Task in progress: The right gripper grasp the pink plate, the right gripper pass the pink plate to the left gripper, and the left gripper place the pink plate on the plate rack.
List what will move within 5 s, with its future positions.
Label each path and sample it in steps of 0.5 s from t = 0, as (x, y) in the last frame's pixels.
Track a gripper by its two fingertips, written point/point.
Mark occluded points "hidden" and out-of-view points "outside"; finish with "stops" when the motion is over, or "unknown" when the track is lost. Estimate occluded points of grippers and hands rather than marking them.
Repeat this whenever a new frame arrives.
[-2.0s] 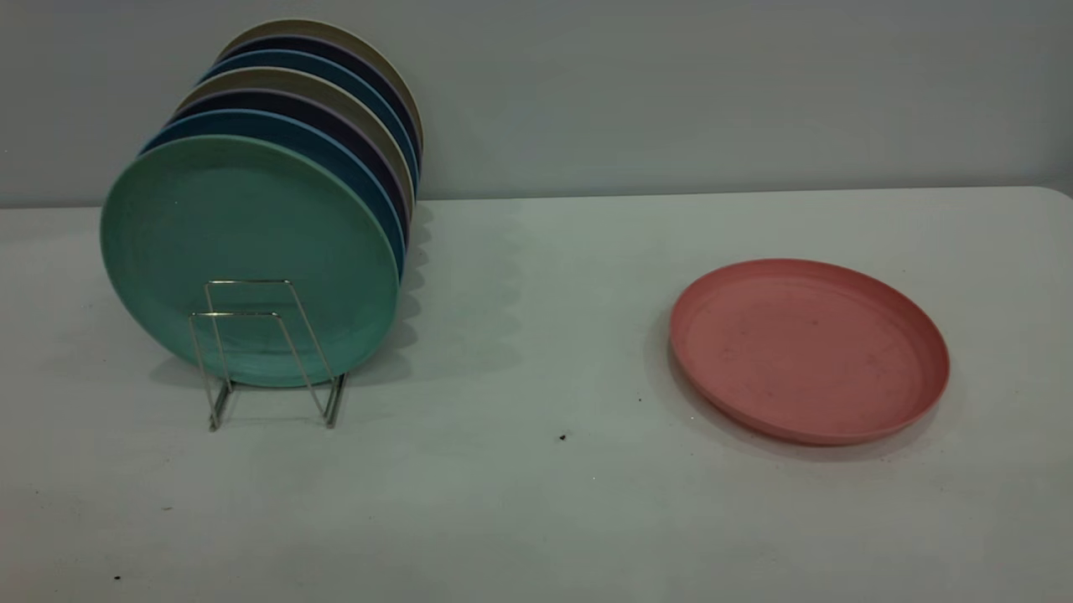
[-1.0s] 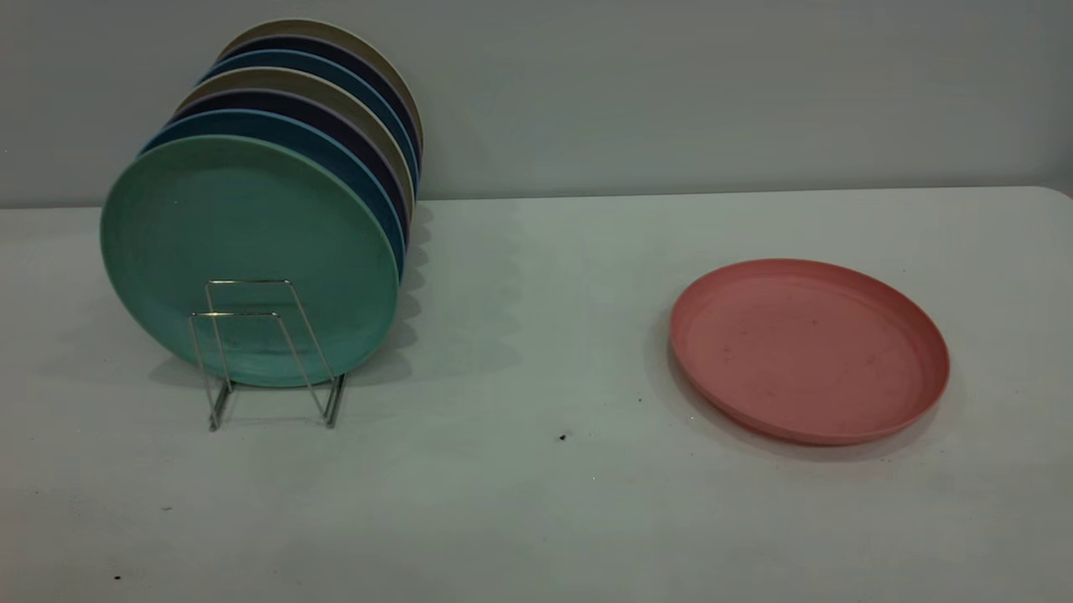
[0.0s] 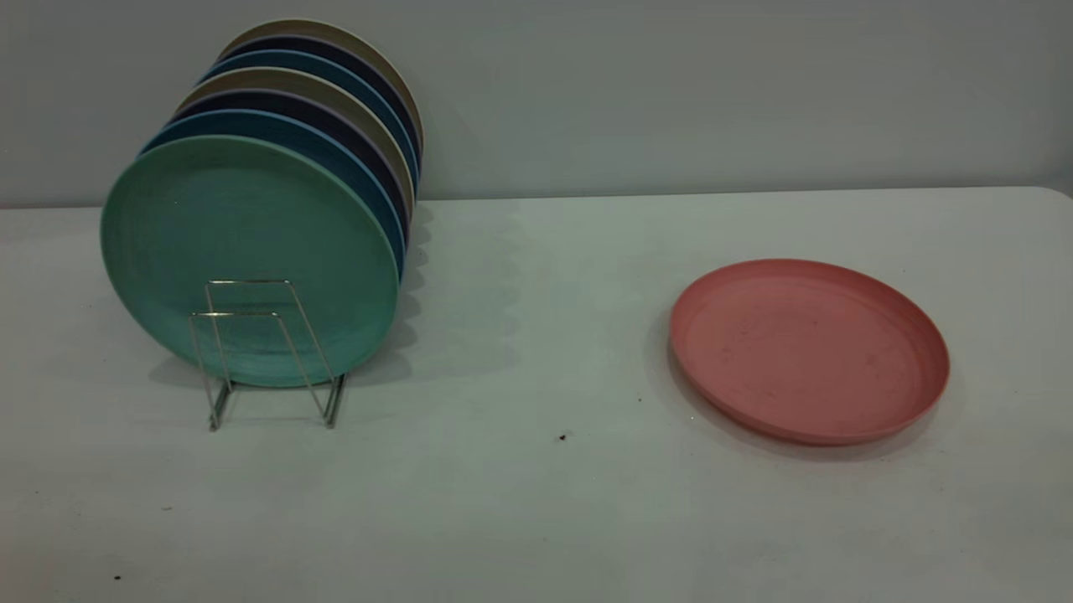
pink plate: (810, 350) (810, 350) (810, 350) (810, 350) (810, 350) (810, 350) (810, 350) (782, 342) (740, 342) (656, 362) (592, 350)
robot's left gripper: outside outside outside outside outside outside outside outside (29, 180)/(66, 154) (188, 249)/(217, 224) (251, 299)/(277, 267)
robot's right gripper: outside outside (1023, 221)/(1071, 224) (979, 257)/(1016, 277) (952, 322)/(988, 336) (931, 344)/(966, 360) (909, 361)/(937, 378) (906, 361)/(907, 362) (861, 350)/(862, 351) (774, 366)/(775, 367) (708, 346)/(709, 347)

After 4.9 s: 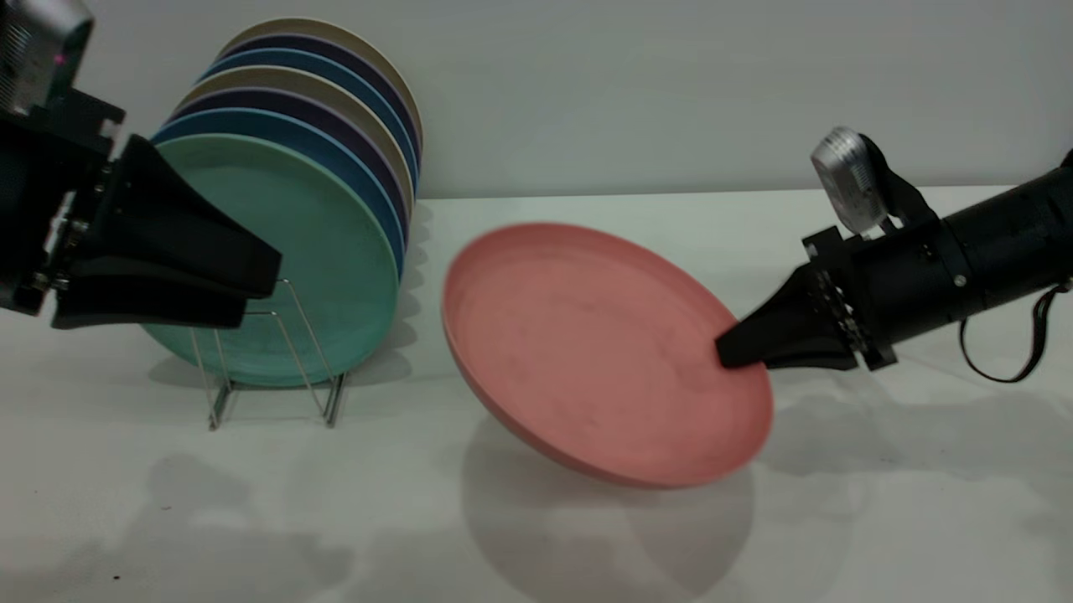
pink plate: (607, 355) (546, 334) (480, 320) (425, 320) (366, 318) (333, 329) (308, 353) (267, 315) (221, 210) (179, 137) (163, 126)
robot's left gripper: (240, 305)/(267, 276) (268, 239)/(292, 204) (268, 236)/(292, 202) (267, 243)/(291, 209) (266, 241)/(287, 213) (259, 256)/(271, 242) (228, 292)/(237, 287) (216, 267)/(225, 268) (173, 82)/(178, 93) (152, 2)/(152, 19) (135, 13)/(134, 30)
robot's right gripper: (724, 355)/(725, 356) (672, 341)/(672, 342) (597, 336)/(598, 337) (591, 319)/(592, 320) (518, 316)/(519, 317) (506, 301)/(519, 315) (532, 270)/(566, 324) (697, 305)/(718, 342) (836, 293)/(842, 297) (847, 295)/(851, 298) (847, 296)/(851, 298)

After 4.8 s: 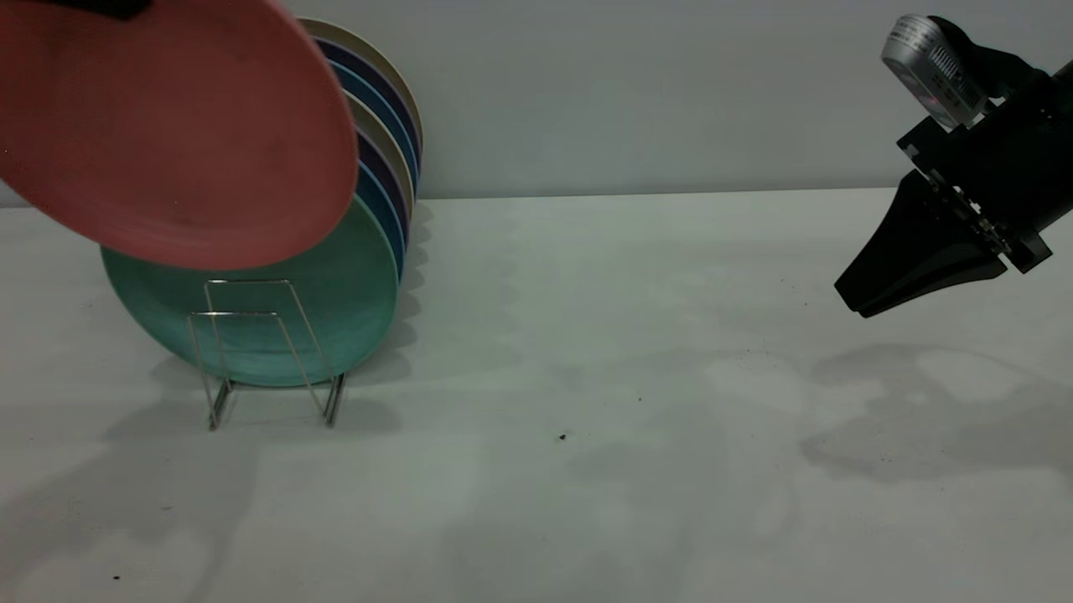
pink plate: (158, 111) (171, 149) (185, 187) (198, 226) (211, 265) (233, 290) stops
robot's left gripper: outside/(141, 3) (136, 23)/(135, 39) (158, 65)/(157, 80) (220, 134)/(219, 149) (228, 167)/(226, 181) (230, 152)/(226, 202) (224, 103)/(220, 176) (68, 12)/(123, 25) outside outside outside
robot's right gripper: (847, 295)/(851, 298) (847, 296)/(851, 298) (847, 295)/(851, 299) (847, 295)/(852, 299) (847, 296)/(854, 300) (851, 300)/(858, 304) (856, 306)/(864, 311) (905, 308)/(917, 312) outside outside outside

